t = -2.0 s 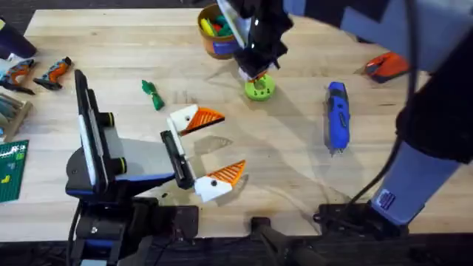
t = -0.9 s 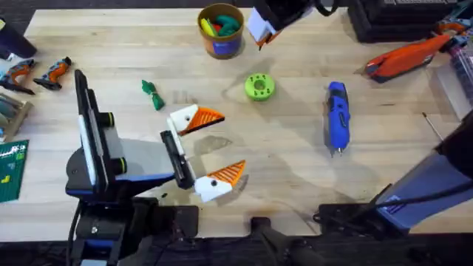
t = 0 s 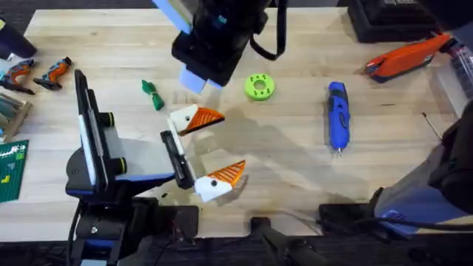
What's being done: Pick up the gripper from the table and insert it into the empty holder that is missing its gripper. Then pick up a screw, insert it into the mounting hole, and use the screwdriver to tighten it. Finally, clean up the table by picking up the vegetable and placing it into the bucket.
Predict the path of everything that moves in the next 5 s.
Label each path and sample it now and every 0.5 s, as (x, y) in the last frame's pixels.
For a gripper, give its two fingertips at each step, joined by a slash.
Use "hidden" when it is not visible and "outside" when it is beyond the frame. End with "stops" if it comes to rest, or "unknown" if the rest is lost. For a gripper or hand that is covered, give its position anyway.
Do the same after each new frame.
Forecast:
right gripper: (199, 89)/(202, 87) (184, 110)/(187, 109) (187, 116)/(190, 114) stops

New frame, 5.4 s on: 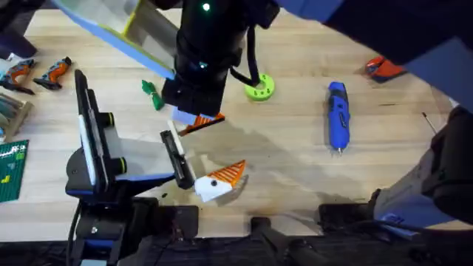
small black screw: hidden hidden hidden hidden hidden hidden hidden (187, 117) (187, 117) (187, 117) (193, 132)
left gripper: (225, 118)/(245, 160) (225, 117)/(245, 160) (225, 117)/(245, 160) (225, 117)/(245, 160) (225, 117)/(245, 160) (225, 117)/(245, 160) (225, 117)/(245, 160) (225, 117)/(245, 160) (225, 117)/(245, 160) (225, 117)/(245, 160) (231, 130)/(238, 146)
right gripper: (186, 117)/(189, 115) (186, 117)/(189, 115) (186, 118)/(189, 115) (186, 118)/(189, 116) (185, 129)/(192, 108) (185, 124)/(199, 88) (209, 97)/(233, 68) (253, 74)/(290, 60) (320, 91)/(362, 88) (339, 93)/(383, 93) (341, 95)/(386, 94)

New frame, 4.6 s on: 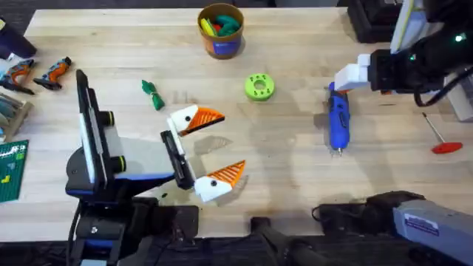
small black screw: (187, 117) (195, 136) (196, 139) stops
blue electric screwdriver: (338, 117) (338, 117) (338, 117) (338, 117) (338, 117) (338, 117) (338, 117) (338, 117) (350, 68) (347, 13) hidden
left gripper: (225, 117)/(245, 160) (233, 134)/(236, 142) (234, 135)/(235, 139) stops
right gripper: (340, 93)/(384, 92) (341, 95)/(387, 95) (330, 101)/(375, 101) (321, 105)/(368, 105) (315, 106)/(363, 108) (312, 108)/(358, 110) (318, 108)/(355, 109) (324, 108)/(352, 109) (340, 56)/(366, 58) outside outside

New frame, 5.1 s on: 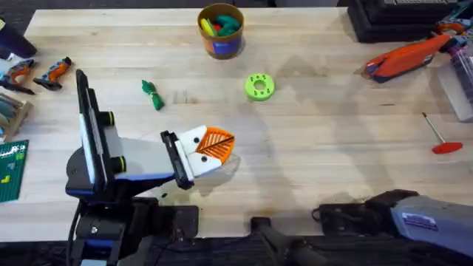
blue electric screwdriver: hidden (258, 7) (228, 26) (201, 45) (186, 61) (182, 69) (182, 71) (181, 73) stops
right gripper: outside outside (211, 1)/(220, 0) (187, 29)/(196, 9) (171, 63)/(180, 35) (169, 82)/(178, 53) (170, 90)/(179, 60) (169, 92)/(178, 62) stops

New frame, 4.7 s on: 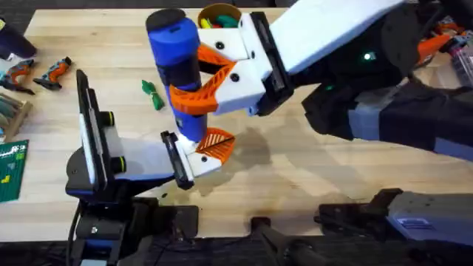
right gripper: (169, 94)/(178, 64) (168, 97)/(177, 66) (168, 97)/(177, 66) (168, 97)/(177, 66) (167, 98)/(176, 68) (167, 100)/(176, 69) (171, 88)/(180, 58) outside outside outside (143, 15)/(170, 5)

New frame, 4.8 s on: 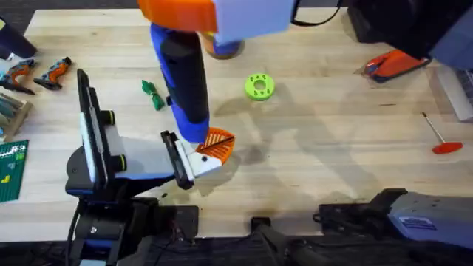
small black screw: hidden hidden hidden hidden (196, 138) (196, 138) (196, 138) (196, 138) (189, 120) (173, 108) hidden
blue electric screwdriver: (183, 77) (180, 75) (177, 73) (177, 65) (191, 34) (262, 31) (312, 59) (322, 82) (322, 86) stops
left gripper: (234, 136)/(235, 138) (234, 136)/(235, 138) (234, 136)/(235, 138) (234, 136)/(235, 138) (234, 136)/(235, 138) (234, 136)/(235, 138) (234, 136)/(235, 138) (234, 136)/(235, 138) (227, 121)/(243, 156) (209, 103)/(236, 136) (179, 94)/(213, 112)
right gripper: (140, 6)/(171, 0) (148, 29)/(169, 12) (155, 52)/(166, 24) (160, 70)/(164, 34) outside outside (299, 67)/(310, 41) (296, 95)/(300, 67) (290, 85)/(307, 54) (300, 38)/(335, 17) (307, 33)/(343, 13)

